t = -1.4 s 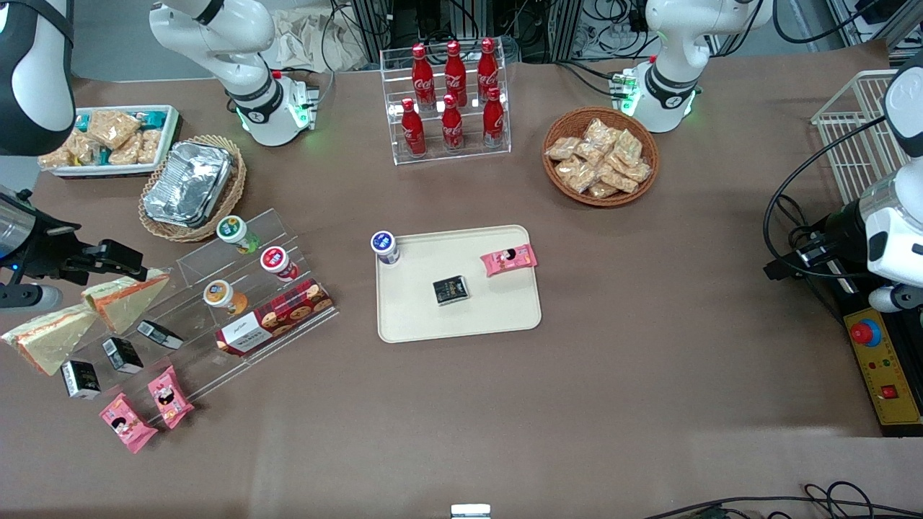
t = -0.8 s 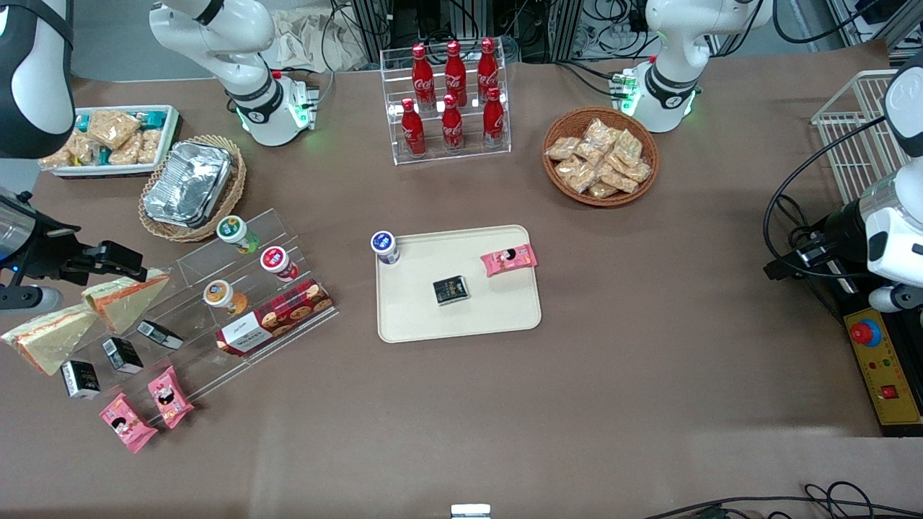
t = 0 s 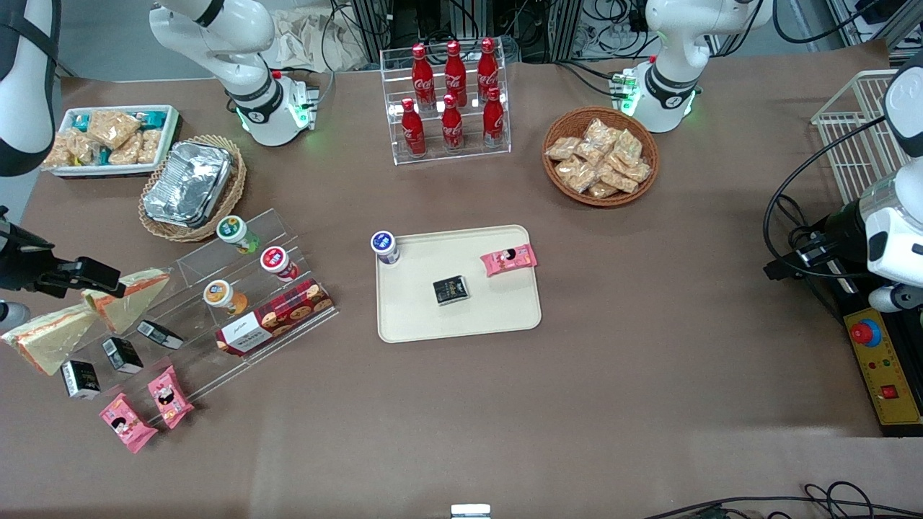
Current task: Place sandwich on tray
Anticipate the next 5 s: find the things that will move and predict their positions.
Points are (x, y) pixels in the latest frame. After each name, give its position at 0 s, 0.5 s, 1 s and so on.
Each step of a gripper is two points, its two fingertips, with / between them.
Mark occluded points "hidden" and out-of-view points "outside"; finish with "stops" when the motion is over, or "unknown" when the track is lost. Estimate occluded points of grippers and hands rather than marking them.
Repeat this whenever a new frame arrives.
gripper: (70, 292)/(123, 292) (45, 291)/(98, 294) (48, 284)/(89, 306) (29, 282)/(65, 308) outside/(33, 317) outside/(20, 330) outside/(19, 351) outside/(27, 359) (1, 334)/(34, 359) (13, 337)/(43, 357) (22, 344)/(36, 351)

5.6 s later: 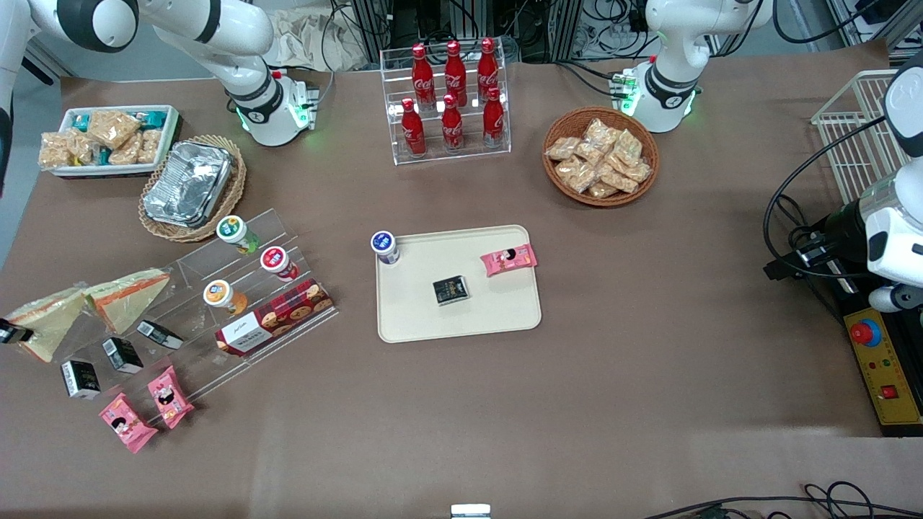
wrapped triangular sandwich: (48, 321) (60, 289) (144, 275) (274, 281) (377, 304) (447, 316) (459, 310) (453, 311) stops
gripper: (20, 331)/(28, 335) (13, 296)/(21, 300) (121, 281)/(127, 288) (262, 277)/(265, 286) (348, 308)/(348, 317) (424, 317)/(424, 325) (434, 307)/(434, 314) (430, 309)/(430, 316) (429, 304)/(430, 328) (420, 300)/(422, 338) (379, 274)/(393, 314)

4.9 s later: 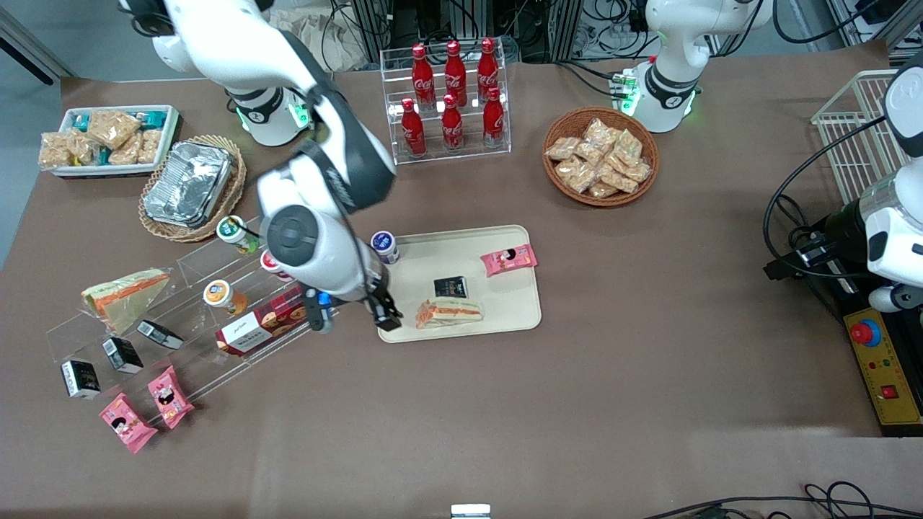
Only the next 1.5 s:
gripper: (387, 277)/(399, 317) (320, 249)/(353, 278) (251, 250)/(297, 262) (179, 246)/(229, 248)

